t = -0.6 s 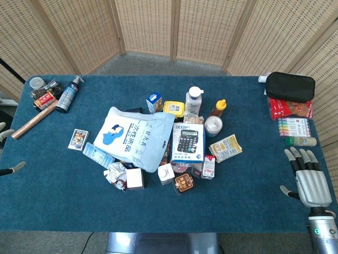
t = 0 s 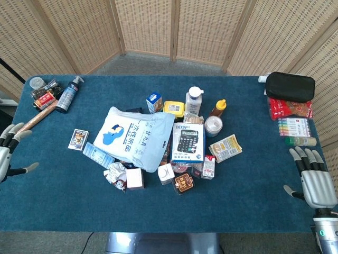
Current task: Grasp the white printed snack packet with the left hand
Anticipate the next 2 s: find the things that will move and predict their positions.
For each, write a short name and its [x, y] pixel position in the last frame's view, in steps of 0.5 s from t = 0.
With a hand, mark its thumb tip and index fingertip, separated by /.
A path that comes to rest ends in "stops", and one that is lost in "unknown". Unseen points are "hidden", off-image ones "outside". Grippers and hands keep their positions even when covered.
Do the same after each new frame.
left hand: [39, 164]/[31, 132] [70, 173]/[79, 140] [88, 187]/[104, 158] [102, 194]/[121, 167] [109, 190]/[119, 172]
right hand: [284, 186]/[290, 149] [285, 186]/[292, 149] [286, 186]/[294, 149] [288, 185]/[297, 148] [290, 185]/[300, 148]

